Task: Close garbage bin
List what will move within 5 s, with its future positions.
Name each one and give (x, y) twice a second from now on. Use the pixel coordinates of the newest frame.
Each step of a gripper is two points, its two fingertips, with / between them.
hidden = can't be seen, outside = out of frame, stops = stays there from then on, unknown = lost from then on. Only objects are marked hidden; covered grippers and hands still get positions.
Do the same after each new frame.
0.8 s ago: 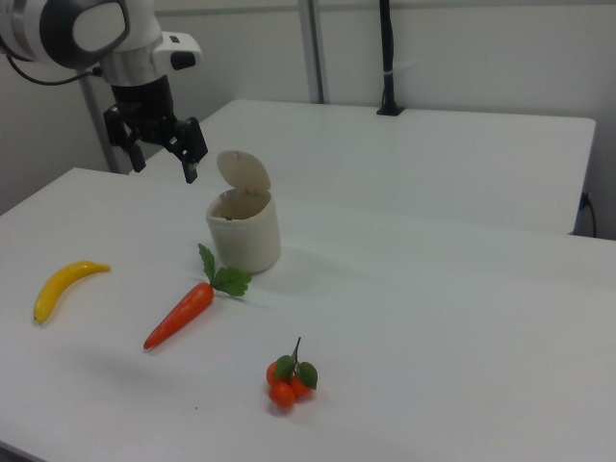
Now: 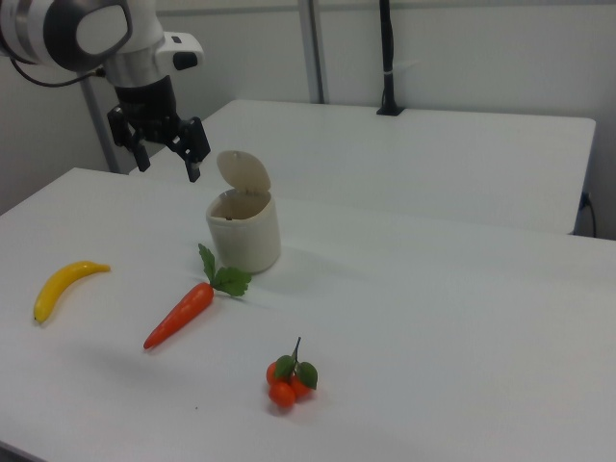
white garbage bin lid: (244, 172) (244, 172) (244, 172) (244, 172) (244, 172) (243, 172) (243, 174) (242, 175) (240, 181) (239, 192) (239, 200)
gripper: (196, 180)/(150, 171) (188, 179)/(174, 176) (190, 179)/(189, 179) (216, 161)/(216, 161) (242, 138)/(241, 137) (243, 130)/(243, 129) (244, 138)/(244, 138) (247, 148)/(247, 148) (239, 172)/(238, 172) (234, 189)/(234, 189) (234, 207)/(233, 207)

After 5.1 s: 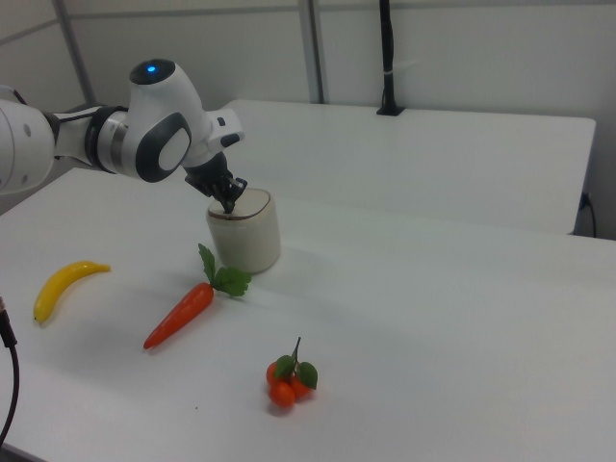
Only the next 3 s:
gripper: (234, 209)/(233, 209) (235, 213)/(234, 213) (234, 214)/(234, 214) (235, 208)/(235, 208) (218, 195)/(204, 192) (192, 186)/(152, 174) (148, 176)/(111, 162)

